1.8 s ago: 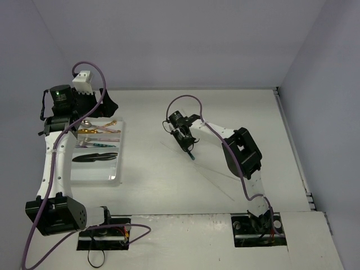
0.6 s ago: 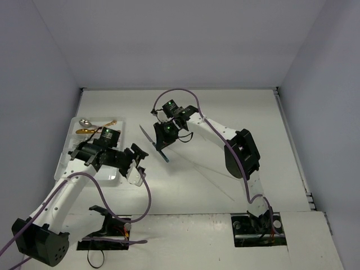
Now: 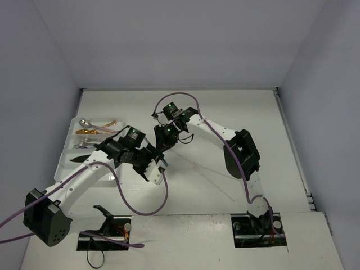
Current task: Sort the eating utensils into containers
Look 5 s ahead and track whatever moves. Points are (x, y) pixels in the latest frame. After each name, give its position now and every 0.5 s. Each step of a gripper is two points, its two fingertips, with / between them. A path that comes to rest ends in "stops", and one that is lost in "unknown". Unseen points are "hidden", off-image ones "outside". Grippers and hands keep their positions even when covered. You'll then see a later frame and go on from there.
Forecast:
knife with teal handle: (154, 147) (153, 148) (153, 148) (153, 148) hidden hidden (98, 151) (97, 154) stops
robot's left gripper: (159, 156)/(152, 167) (162, 154)/(155, 165) (164, 157)/(160, 163) (162, 160)/(161, 161) (151, 148)/(150, 150) (125, 150)/(125, 152) (109, 153)/(108, 154) (109, 153)/(109, 154) (109, 151)/(107, 159) (109, 115)/(113, 127) (107, 112)/(121, 122)
robot's right gripper: (157, 153)/(158, 153) (155, 154)/(156, 154) (153, 154)/(154, 154) (149, 153)/(156, 153) (160, 140)/(172, 140) (170, 135)/(182, 135) (171, 137)/(184, 137) (177, 143)/(189, 142) (182, 145)/(194, 143) (178, 153)/(183, 150) (177, 157)/(182, 154)

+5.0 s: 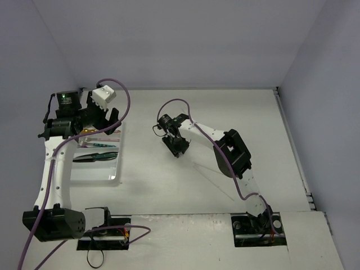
white chopstick: (179, 154) (177, 152) (161, 137) (150, 126) (146, 127) (135, 130) (112, 133) hidden (96, 167) (95, 171) (93, 173)
white chopstick: (214, 184) (200, 193) stops
robot's left gripper: (107, 112)/(121, 122) (108, 117)/(123, 122) (119, 119)/(131, 118) (126, 116)/(136, 112) (134, 114)/(140, 110) (137, 112)/(138, 111) (119, 129)/(120, 130) (112, 164)/(112, 166) (105, 166)/(104, 168) (102, 166)/(100, 173) (106, 137)/(106, 150)
robot's right gripper: (177, 157)/(182, 154) (177, 155)/(178, 154) (160, 131)/(161, 130) (150, 129)/(151, 129) (145, 130)/(146, 130) (137, 134)/(153, 125) (162, 122)/(180, 116) (164, 127)/(180, 121) (164, 127)/(180, 121) (165, 129)/(181, 123) (184, 149)/(192, 144)

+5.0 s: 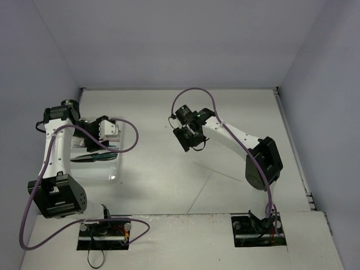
white chopstick: (217, 172) (217, 172) (217, 172) (216, 175) (217, 175) (216, 164) (194, 129) (167, 121) (153, 123) (138, 133) (108, 155)
robot's left gripper: (106, 135)/(107, 149) (113, 128)/(116, 144) (114, 127)/(118, 143) (115, 127)/(118, 143) (116, 127)/(119, 143) (117, 125)/(122, 140) (124, 112)/(136, 117) (154, 110)/(165, 112) (161, 110)/(162, 110) (137, 132)/(137, 133) (104, 160)/(104, 162)
robot's right gripper: (186, 151)/(194, 146) (192, 167)/(197, 162) (194, 168)/(199, 163) (197, 166)/(199, 163) (204, 162)/(205, 161) (205, 151)/(206, 150) (191, 101)/(193, 100) (163, 101)/(165, 101) (156, 97)/(158, 97) (163, 101)/(177, 104) (181, 118)/(197, 121)

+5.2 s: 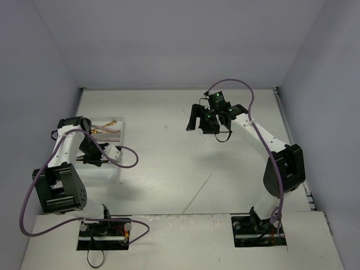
white chopstick: (94, 165) (93, 176) (93, 180) (93, 180) (93, 180) hidden hidden hidden hidden (93, 179) (93, 179)
white chopstick: (197, 194) (197, 194) (197, 194) (197, 194) (197, 194) (197, 194) (197, 194) (192, 191) (187, 181) (160, 141) (163, 134)
robot's left gripper: (100, 165)/(100, 166) (97, 178)/(96, 179) (96, 168)/(94, 175) (120, 134)/(124, 151) (152, 166)/(165, 181) (173, 180)/(185, 197) (185, 186)/(197, 204) (188, 191)/(193, 197) (187, 184)/(188, 185) (157, 139)/(159, 139) (162, 141)/(164, 141)
robot's right gripper: (187, 129)/(202, 132) (191, 143)/(207, 143) (191, 145)/(207, 144) (198, 150)/(214, 149) (221, 132)/(237, 137) (233, 128)/(249, 135) (237, 133)/(254, 139) (240, 133)/(257, 140) (240, 136)/(256, 142) (237, 128)/(252, 134) (186, 126)/(199, 127)

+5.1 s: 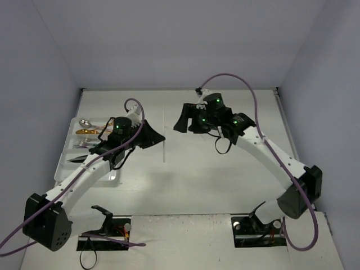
white chopstick: (164, 134) (161, 115) (163, 108) hidden hidden hidden hidden hidden hidden hidden (102, 172)
robot's left gripper: (163, 137)/(164, 136) (161, 113)/(162, 113) (143, 112)/(151, 104) (137, 124)/(141, 137) (160, 156)/(156, 165) (164, 156)/(159, 164) (163, 156)/(159, 162) (161, 157)/(160, 158) (152, 151)/(151, 153) (135, 157)/(135, 158) (120, 173)/(120, 174)
robot's right gripper: (176, 127)/(189, 128) (155, 126)/(166, 126) (157, 124)/(159, 124) (160, 133)/(161, 133) (154, 146)/(155, 146) (149, 152)/(150, 152) (149, 157)/(150, 158) (148, 156)/(153, 158) (156, 126)/(168, 133) (193, 103)/(206, 113) (193, 109)/(206, 119)

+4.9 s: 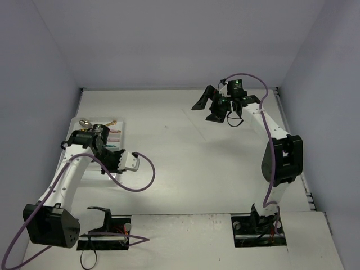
white chopstick: (103, 172) (94, 173) stops
white chopstick: (193, 124) (193, 124) (193, 124) (193, 124) (193, 124) (193, 124) (193, 124) (193, 124) (186, 127) (170, 133) (164, 140)
robot's left gripper: (122, 171)/(122, 173) (112, 168)/(112, 169) (108, 167)/(107, 169) (105, 168)/(104, 170) (104, 168)/(103, 171) (106, 142)/(106, 153) (120, 129)/(122, 144) (122, 131)/(124, 147) (124, 124)/(130, 136) (131, 128)/(142, 125) (136, 129)/(143, 119)
robot's right gripper: (193, 109)/(206, 119) (193, 111)/(206, 122) (193, 111)/(206, 121) (193, 112)/(207, 121) (193, 112)/(207, 121) (194, 119)/(208, 121) (195, 134)/(205, 132) (197, 134)/(201, 133) (194, 138)/(195, 138) (169, 135)/(170, 134) (163, 135)/(164, 135)

